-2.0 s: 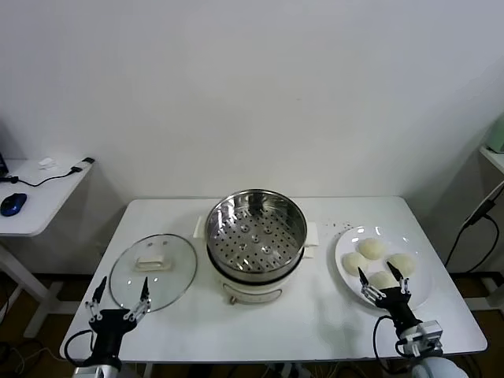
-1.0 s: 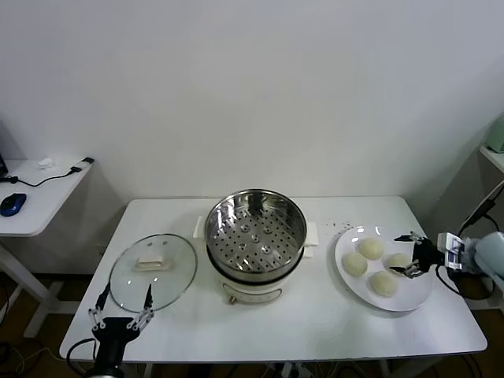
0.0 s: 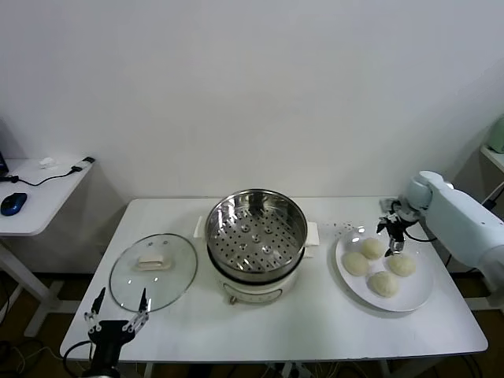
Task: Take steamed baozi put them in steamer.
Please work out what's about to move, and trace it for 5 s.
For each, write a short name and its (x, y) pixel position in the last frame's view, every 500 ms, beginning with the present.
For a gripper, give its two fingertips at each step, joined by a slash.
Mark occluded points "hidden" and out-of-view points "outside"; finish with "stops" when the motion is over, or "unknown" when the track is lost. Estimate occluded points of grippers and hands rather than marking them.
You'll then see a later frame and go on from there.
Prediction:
white baozi: (372, 248) (371, 248) (370, 247) (364, 234) (330, 194) (293, 204) (256, 213) stops
robot's left gripper: (103, 286)/(143, 286) (104, 289)/(143, 289) (103, 292)/(142, 292) (102, 293)/(142, 293) (101, 296)/(141, 296) (98, 299)/(138, 299) (97, 301)/(137, 300) stops
robot's right gripper: (376, 236)/(384, 260) (370, 240)/(377, 262) (370, 243)/(375, 260) (358, 220)/(367, 235) (296, 178)/(314, 188) (245, 198)/(266, 199) (248, 218)/(267, 216) (244, 220)/(271, 218) (258, 195)/(286, 201) (314, 181)/(327, 206) (356, 226)/(363, 251)

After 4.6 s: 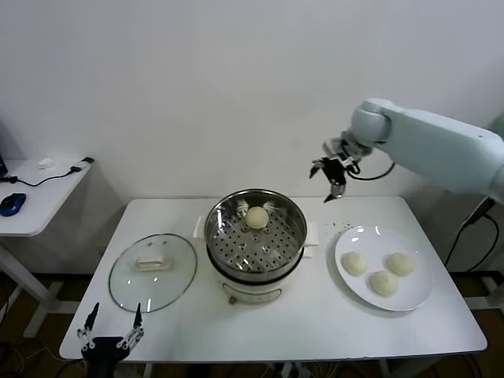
white baozi: (355, 264) (355, 264) (354, 264) (353, 263) (353, 255) (336, 225) (290, 180) (247, 208) (234, 234) (234, 242) (234, 242)
robot's left gripper: (97, 301)/(138, 301) (98, 304)/(138, 304) (98, 309)/(138, 308) (100, 309)/(140, 309) (99, 311)/(140, 311) (105, 307)/(146, 308) (105, 305)/(145, 307) (106, 304)/(146, 307) (104, 307)/(144, 309) (105, 306)/(145, 308) (107, 304)/(147, 307)
robot's right gripper: (327, 189)/(338, 214) (358, 233)/(364, 258) (356, 252)/(362, 277) (354, 257)/(358, 277) (355, 253)/(359, 271) (340, 200)/(343, 217) (277, 178)/(279, 195) (237, 211)/(240, 229) (235, 233)/(238, 251) (236, 228)/(241, 254) (276, 204)/(284, 230)

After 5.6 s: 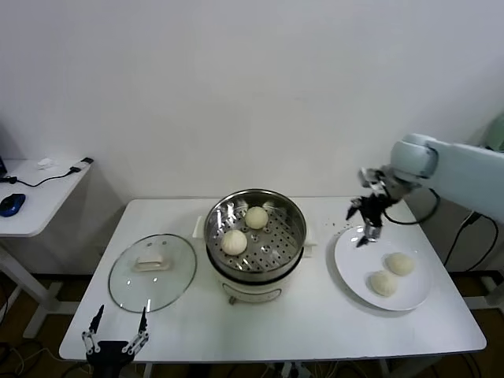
white baozi: (383, 283) (383, 283) (383, 283) (380, 273) (376, 258) (340, 225) (288, 200) (266, 240) (264, 251) (263, 259) (263, 259)
robot's right gripper: (358, 231)/(367, 258) (385, 264)/(394, 292) (380, 272)/(388, 299) (381, 276)/(386, 295) (375, 263)/(382, 281) (327, 195)/(345, 206) (266, 210)/(288, 212) (256, 252)/(277, 250) (253, 266)/(280, 263) (251, 248)/(283, 246) (294, 194)/(317, 215)

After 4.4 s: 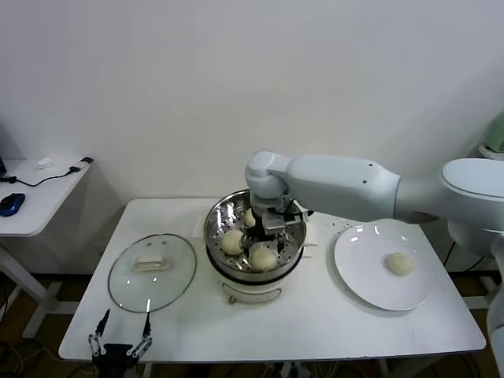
white baozi: (401, 264) (401, 264) (401, 264) (401, 264) (401, 264) (400, 263) (378, 239) (351, 210) (321, 188) (280, 201) (280, 226)
robot's left gripper: (108, 308)/(147, 310) (111, 307)/(150, 310) (112, 308)/(151, 311) (111, 313)/(151, 315) (110, 314)/(149, 317) (109, 314)/(149, 317) (109, 315)/(148, 318) (113, 313)/(153, 316) (120, 308)/(158, 312) stops
robot's right gripper: (250, 256)/(281, 252) (280, 203)/(307, 219) (358, 208)/(370, 234) (398, 245)/(407, 271) (401, 253)/(408, 278) (396, 256)/(402, 277) (398, 256)/(402, 272) (371, 215)/(374, 230) (310, 179)/(312, 195) (277, 199)/(281, 215) (279, 223)/(282, 238)

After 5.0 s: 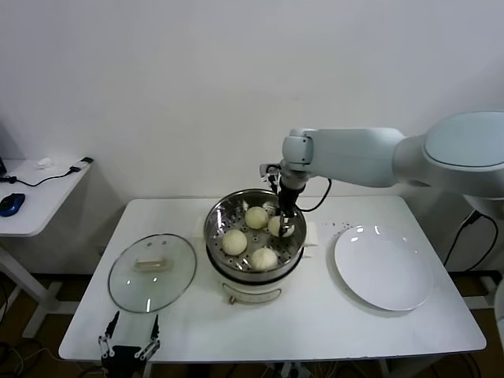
robot's left gripper: (118, 310)/(156, 312) (119, 309)/(156, 312) (119, 305)/(157, 308) (114, 295)/(153, 297) (111, 289)/(150, 292) (106, 273)/(143, 283) (131, 256)/(145, 277) (147, 252)/(154, 273) (149, 245)/(153, 265) (150, 236)/(153, 255) (150, 242)/(152, 253)
robot's right gripper: (279, 223)/(282, 238) (277, 224)/(283, 247) (278, 213)/(283, 237) (293, 184)/(292, 210) (312, 167)/(296, 188) (343, 180)/(320, 193) (383, 217)/(357, 224) (388, 235)/(361, 242) (390, 240)/(362, 246) (387, 242)/(360, 249) (386, 246)/(359, 253)

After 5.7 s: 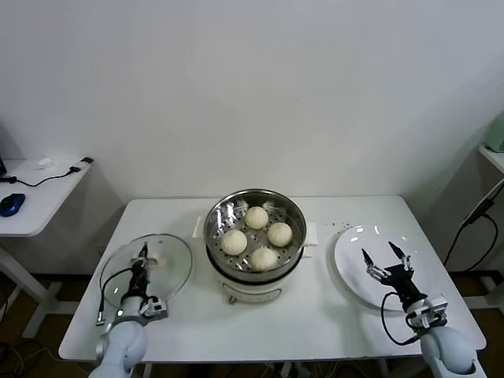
glass lid with white handle: (146, 272) (129, 263) (153, 247) (188, 229) (216, 220) (235, 223) (253, 227) (255, 230) stops
robot's left gripper: (147, 245)/(147, 247) (127, 234)/(128, 236) (125, 216)/(127, 218) (168, 193)/(169, 196) (226, 184)/(226, 187) (257, 190)/(258, 192) (258, 194)/(258, 196) (254, 199)/(254, 202) (253, 200)/(253, 202) (253, 198)/(253, 206) (246, 193)/(249, 215)
robot's right gripper: (387, 244)/(360, 251) (392, 241)/(365, 248) (392, 237)/(365, 244) (392, 234)/(366, 240) (401, 236)/(374, 242) (405, 237)/(378, 243) stops

